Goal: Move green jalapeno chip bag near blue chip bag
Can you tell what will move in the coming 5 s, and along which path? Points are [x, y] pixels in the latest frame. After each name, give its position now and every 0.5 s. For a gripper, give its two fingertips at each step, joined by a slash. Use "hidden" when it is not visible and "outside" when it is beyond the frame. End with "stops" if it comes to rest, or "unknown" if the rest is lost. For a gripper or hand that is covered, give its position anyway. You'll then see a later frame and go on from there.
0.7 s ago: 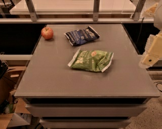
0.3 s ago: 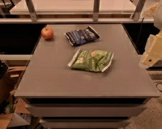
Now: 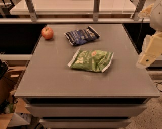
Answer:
green jalapeno chip bag: [91, 60] [91, 60] [91, 60] [91, 60] [91, 60] [90, 60] [91, 58] [93, 53] [96, 44] [97, 37] [97, 33]
robot gripper: [140, 66]/[139, 15] [132, 68]/[128, 22] [124, 70]/[117, 29] [115, 71]/[107, 37] [107, 71]/[102, 45] [102, 68]/[99, 52] [102, 61]/[101, 53] [104, 54]/[103, 49] [107, 44]/[106, 40] [107, 38]/[106, 34] [106, 34]/[105, 31]

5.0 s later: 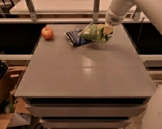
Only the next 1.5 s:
green jalapeno chip bag: [97, 33] [98, 33] [99, 35] [99, 39]
robot gripper: [106, 34]/[105, 31] [106, 34]/[106, 31] [106, 37]/[106, 31] [104, 42]/[106, 32]

